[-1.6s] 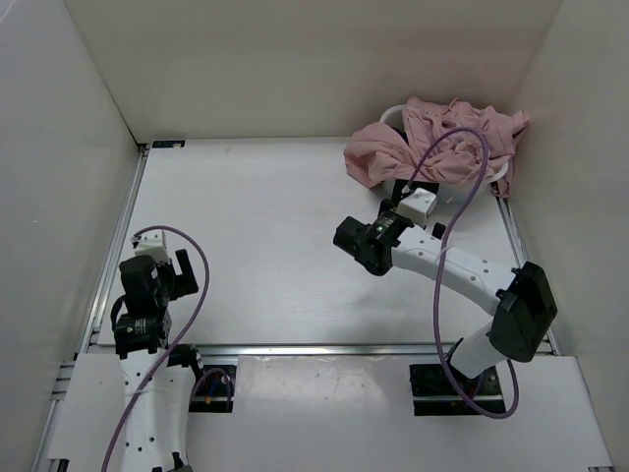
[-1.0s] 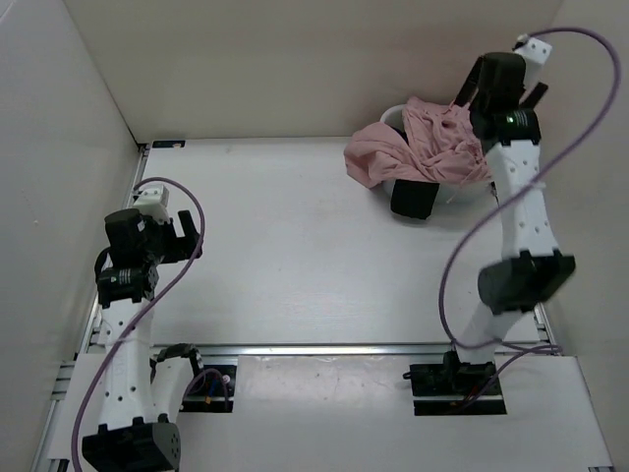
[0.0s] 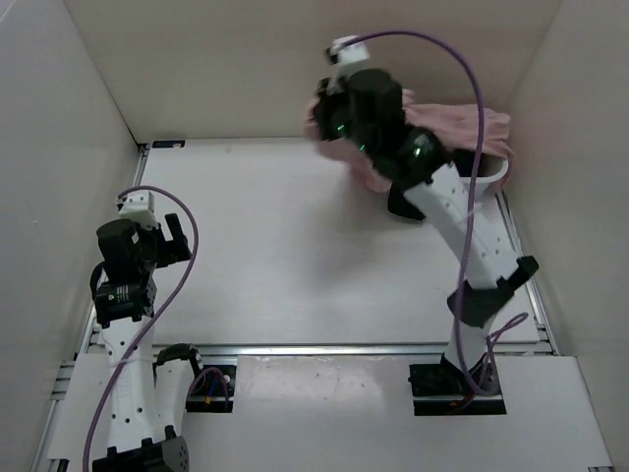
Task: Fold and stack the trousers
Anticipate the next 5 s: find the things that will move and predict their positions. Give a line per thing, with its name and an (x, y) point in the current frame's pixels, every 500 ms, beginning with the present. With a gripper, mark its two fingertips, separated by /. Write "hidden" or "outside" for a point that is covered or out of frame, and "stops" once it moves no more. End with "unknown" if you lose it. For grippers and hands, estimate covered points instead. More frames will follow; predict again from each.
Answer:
pink trousers: (403, 134) (322, 207) (242, 281) (242, 285) (274, 288) (331, 289) (331, 289) (332, 286) (304, 236) (281, 221) (300, 273)
robot's left gripper: (148, 243)/(185, 237) (107, 218)/(148, 206) (134, 233)/(172, 225) (155, 292)/(189, 285) (177, 282)/(207, 275) (179, 272)/(209, 265) (223, 258)/(251, 259) (262, 236)/(285, 239) (236, 221)/(237, 221) (126, 177)/(131, 175) (149, 283)/(183, 269)
robot's right gripper: (317, 108)/(317, 108) (312, 150)/(320, 149) (362, 233)/(394, 233) (273, 222)/(301, 217) (352, 250)/(352, 250) (338, 220)/(372, 216) (306, 208)/(334, 209) (327, 208)/(327, 208) (343, 134)/(343, 134) (401, 133)/(401, 133) (438, 269)/(468, 289)

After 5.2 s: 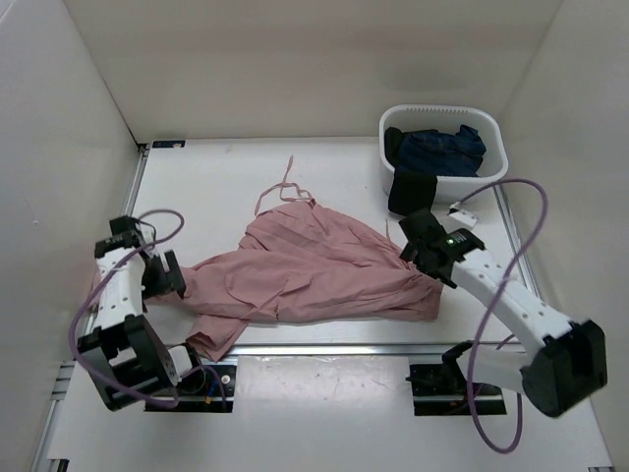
pink trousers: (300, 274) (300, 274) (284, 252) (328, 260) (343, 263) (343, 263) (340, 260) (312, 222) (301, 211) (303, 206) (308, 213)
robot's left gripper: (147, 309)/(180, 296) (149, 315)/(176, 304) (148, 258)/(148, 258) (148, 267)/(181, 257) (162, 229)/(190, 220) (188, 222)/(213, 215) (206, 229)/(206, 229) (168, 209)/(169, 209) (157, 263)/(158, 263) (134, 246)/(135, 245) (107, 238)/(108, 238)
robot's right gripper: (416, 257)/(448, 275) (400, 286)/(423, 298) (411, 209)/(411, 209) (462, 249)/(495, 273) (325, 232)/(357, 220) (319, 202)/(349, 201) (326, 220)/(327, 220) (324, 114)/(331, 118) (325, 200)/(354, 208) (394, 224)/(423, 240) (410, 236)/(410, 236)

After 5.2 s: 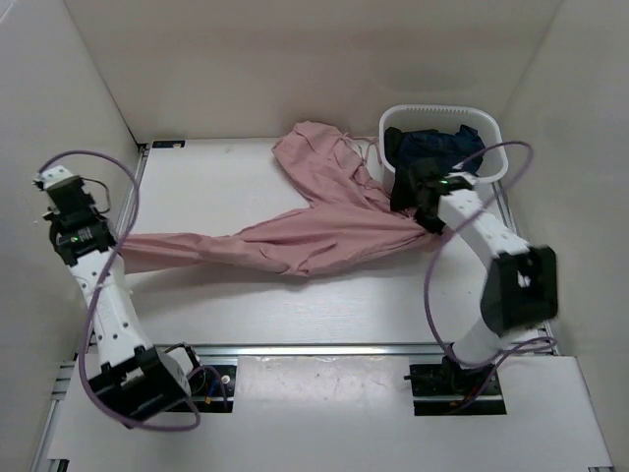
pink trousers: (310, 218) (329, 248) (310, 231) (328, 267) (326, 271) (324, 272) (324, 273) (322, 278) (318, 290) (316, 289) (302, 278)
robot's left gripper: (77, 235)/(78, 235) (96, 262)/(97, 261) (93, 237)/(93, 237) (114, 331)/(137, 317) (121, 271)/(148, 259) (169, 207)/(200, 203) (289, 199)/(313, 206) (270, 249)/(275, 251) (250, 209)/(277, 214) (287, 251)/(292, 252) (278, 187)/(284, 189)
robot's right gripper: (433, 229)/(433, 229) (471, 261)/(471, 261) (480, 222)/(480, 222) (481, 300)/(498, 330) (468, 280)/(475, 287) (464, 284)/(476, 296) (453, 259)/(472, 277) (454, 289)/(454, 289) (455, 238)/(476, 255) (443, 250)/(453, 258) (433, 237)/(433, 237)

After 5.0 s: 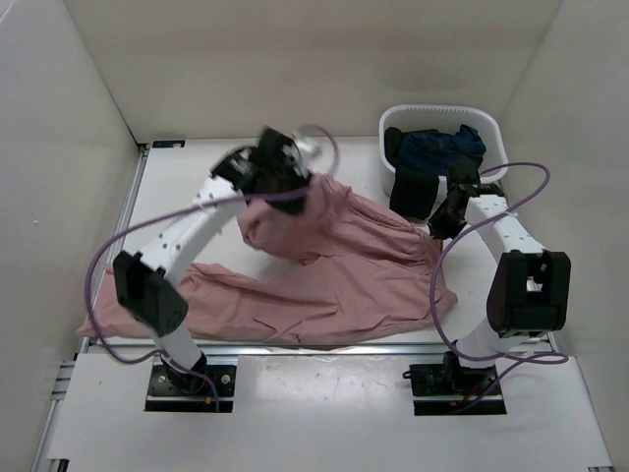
pink trousers: (301, 277) (298, 294) (298, 294) (298, 294) (298, 294) (298, 293) (301, 276) (308, 276) (300, 274) (297, 277) (310, 286)
robot's left gripper: (291, 207)/(305, 214) (306, 249)/(328, 262) (266, 239)/(292, 241) (259, 264)/(284, 272) (268, 248)/(294, 258) (285, 247)/(286, 247) (139, 187)/(140, 187) (132, 271)/(133, 270) (115, 215)/(116, 214) (121, 301)/(122, 300) (97, 326)/(134, 309)
robot's right gripper: (435, 236)/(435, 236) (451, 263)/(451, 263) (451, 267)/(451, 267) (451, 267)/(451, 267) (452, 266)/(452, 266) (452, 264)/(452, 264) (501, 225)/(501, 225) (490, 260)/(490, 260) (492, 216)/(492, 216) (482, 295)/(482, 296) (484, 245)/(505, 272)

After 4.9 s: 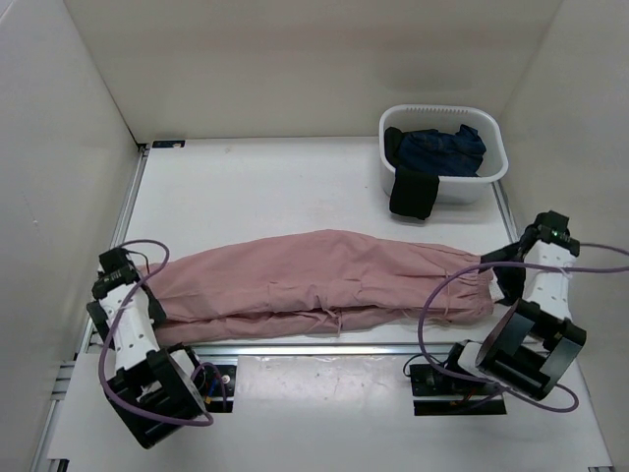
pink trousers: (310, 286) (309, 279) (308, 261) (308, 247) (309, 245) (311, 243) (311, 251) (301, 253) (327, 250) (332, 252) (332, 253)
robot's left gripper: (114, 346)/(148, 330) (120, 314)/(153, 302) (131, 343)/(164, 338) (132, 288)/(163, 283) (134, 297)/(166, 291) (133, 299)/(164, 293) (136, 289)/(170, 282) (155, 302)/(188, 299) (157, 299)/(190, 298) stops
robot's right gripper: (482, 273)/(497, 300) (424, 255)/(425, 255) (435, 299)/(435, 299) (436, 249)/(458, 266) (445, 258)/(464, 284) (448, 245)/(448, 245) (505, 228)/(505, 228) (355, 218)/(355, 218) (484, 222)/(484, 222) (505, 265)/(505, 265) (485, 255)/(505, 282)

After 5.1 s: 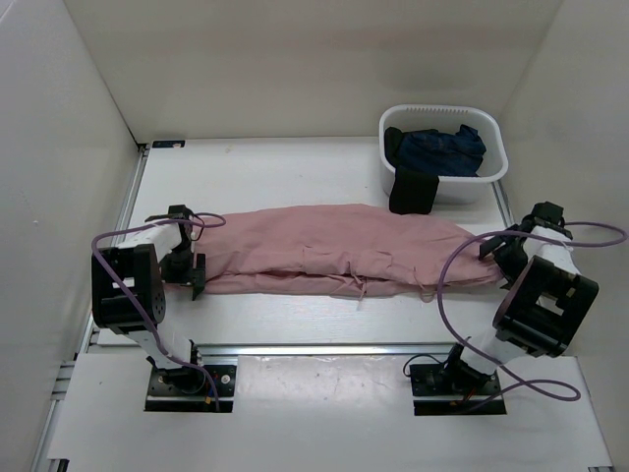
pink trousers: (332, 253) (323, 252) (307, 251) (282, 250) (279, 251) (279, 251) (279, 252) (285, 251) (312, 243) (360, 226) (318, 234)
robot's left gripper: (159, 297)/(192, 298) (153, 301)/(186, 301) (154, 299)/(187, 298) (154, 297)/(187, 297) (154, 297)/(186, 297) (153, 298)/(186, 297) (153, 296)/(186, 295) (153, 294)/(186, 293) (151, 260)/(184, 256) (153, 268)/(187, 264) (154, 273)/(188, 269)
robot's right gripper: (483, 259)/(503, 285) (485, 272)/(485, 272) (445, 211)/(448, 212) (308, 226)/(311, 226) (268, 258)/(296, 239) (323, 249)/(323, 249) (338, 230)/(371, 234) (345, 273)/(359, 283) (436, 233)/(436, 233) (368, 194)/(369, 194) (303, 216)/(303, 215)

